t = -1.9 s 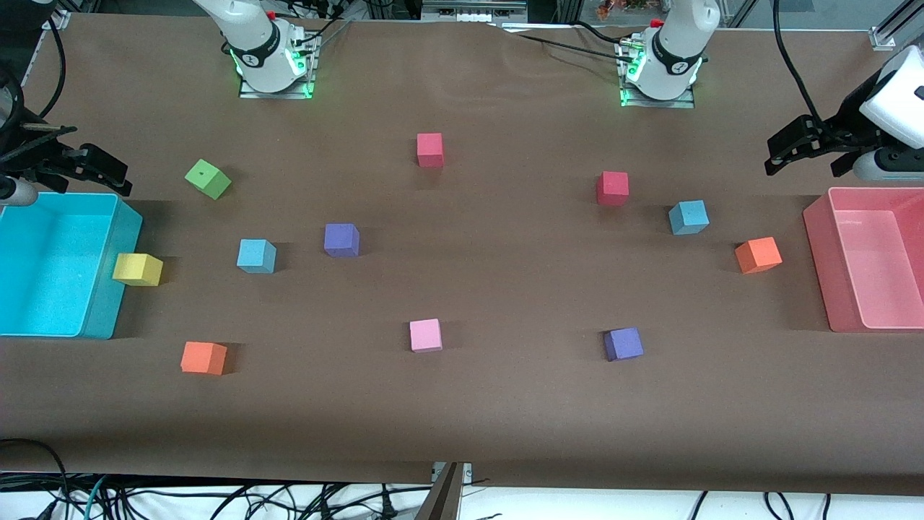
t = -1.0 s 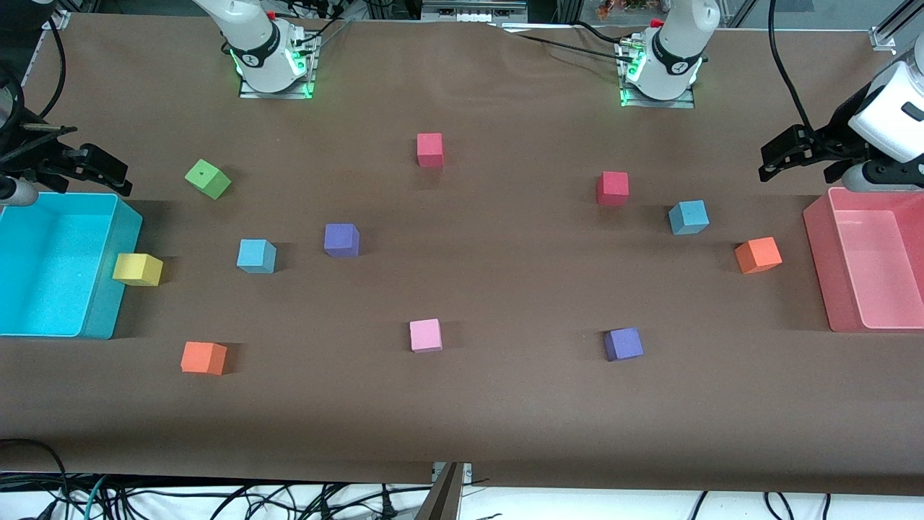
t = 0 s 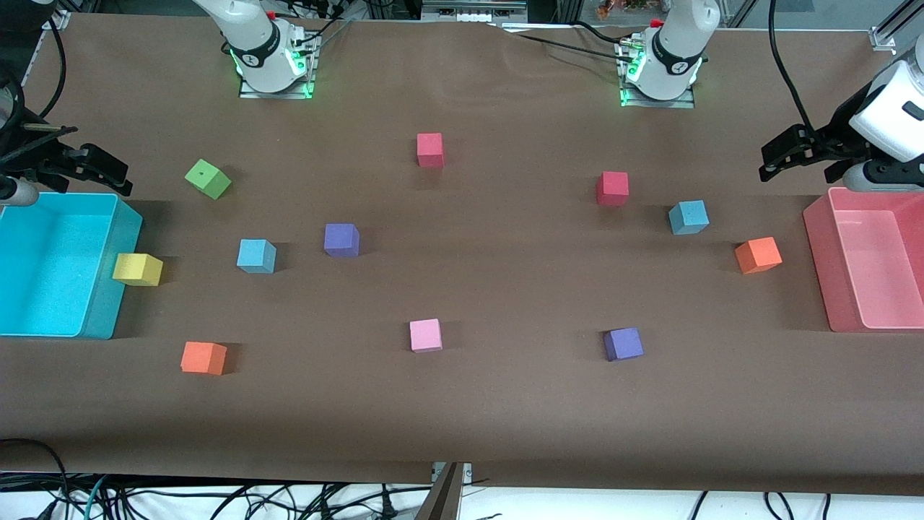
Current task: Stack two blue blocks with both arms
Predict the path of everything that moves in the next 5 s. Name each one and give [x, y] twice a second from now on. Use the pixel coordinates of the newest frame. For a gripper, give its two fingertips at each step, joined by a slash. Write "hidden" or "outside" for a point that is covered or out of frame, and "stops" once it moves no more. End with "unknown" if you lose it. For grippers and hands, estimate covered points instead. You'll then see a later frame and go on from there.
robot's right gripper: [69, 188]/[127, 191] [69, 188]/[127, 191] [69, 188]/[127, 191] [69, 188]/[127, 191] [69, 188]/[127, 191] [73, 190]/[130, 193] [126, 217]/[177, 219] [180, 259]/[224, 259] [219, 266]/[259, 268] [233, 262]/[270, 264] [243, 261]/[265, 263]

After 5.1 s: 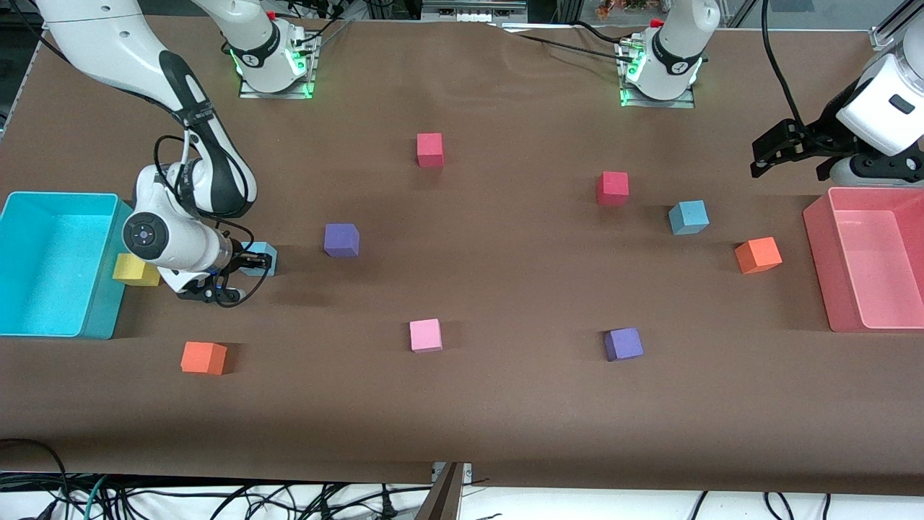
light blue block: [258, 257] [285, 252] hidden hidden hidden hidden hidden hidden [469, 234] stops
robot's left gripper: [755, 172]/[816, 173] [758, 171]/[819, 173] [760, 170]/[821, 172] [759, 170]/[820, 172] [759, 170]/[820, 172] [758, 170]/[819, 172] [757, 172]/[818, 173] [757, 181]/[816, 182] [760, 210]/[813, 207] [748, 223]/[797, 219] [727, 221]/[772, 216]
robot's right gripper: [242, 263]/[265, 264] [264, 258]/[288, 259] [369, 242]/[392, 244] [448, 237]/[468, 241] [459, 237]/[478, 241] [453, 235]/[485, 241] [455, 239]/[493, 243] [440, 248]/[479, 236] [413, 254]/[442, 225] [419, 262]/[438, 228] [437, 258]/[448, 221]

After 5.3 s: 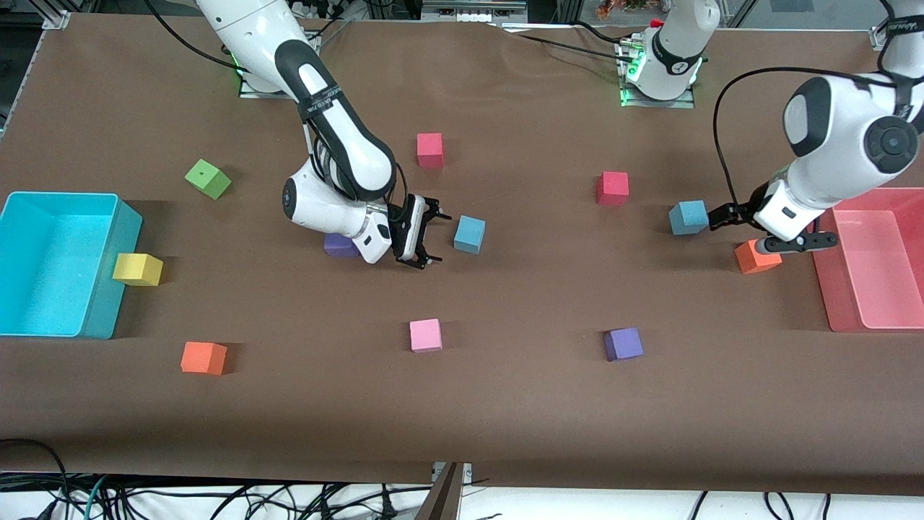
light blue block: [689, 217] [689, 217] [689, 217] [689, 217] [683, 218] [647, 218] [586, 216] [496, 211] [468, 220] [466, 225] [468, 228]
robot's left gripper: [712, 226]/[753, 222] [688, 217]/[725, 214] [680, 216]/[716, 213] [675, 215]/[709, 212] [683, 220]/[704, 219] [671, 220]/[696, 222] [570, 207]/[596, 207] [485, 202]/[510, 202] [462, 207]/[485, 207] [453, 211]/[476, 212] [461, 221]/[484, 221]

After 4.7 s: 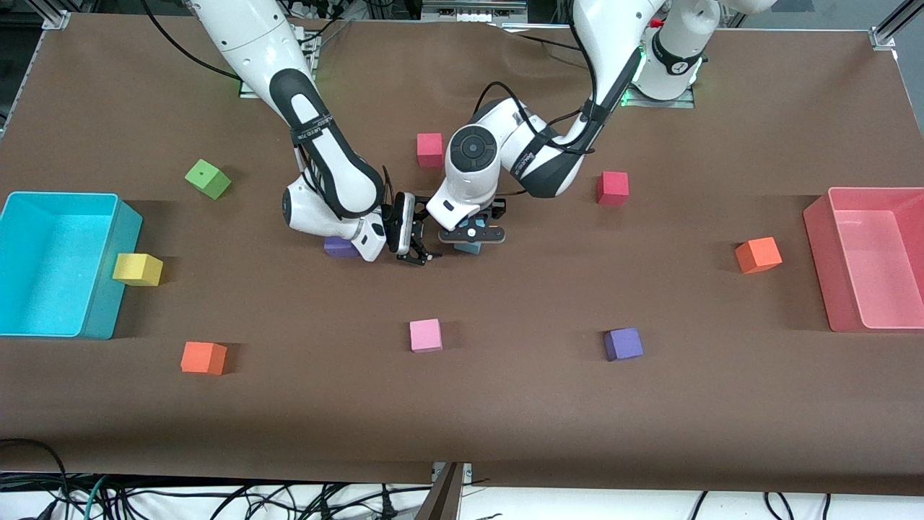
robot's left gripper: [458, 218]/[481, 218] [462, 222]/[485, 222] [461, 222]/[484, 221] [459, 221]/[482, 220] [448, 221]/[485, 221] [450, 228]/[491, 227] [521, 236]/[567, 231] [671, 192]/[723, 191] [748, 180]/[802, 178] [750, 166]/[806, 164] [752, 166]/[809, 164]
robot's right gripper: [440, 253]/[444, 217] [440, 252]/[444, 216] [440, 252]/[444, 216] [440, 252]/[444, 216] [440, 252]/[444, 216] [440, 252]/[444, 216] [436, 251]/[440, 214] [386, 238]/[384, 199] [320, 224]/[319, 181] [275, 218]/[296, 179] [229, 211]/[273, 191]

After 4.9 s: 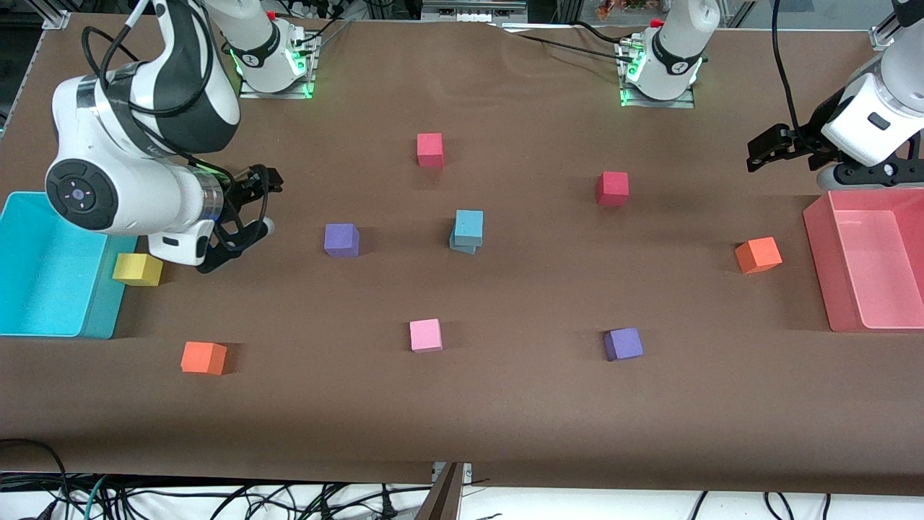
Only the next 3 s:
robot's left gripper: [751, 166]/[808, 164] [756, 173]/[813, 169] [752, 188]/[809, 184] [743, 187]/[800, 185] stops
robot's right gripper: [237, 213]/[276, 187] [199, 215]/[249, 209] [85, 208]/[139, 213] [79, 185]/[134, 191] stops

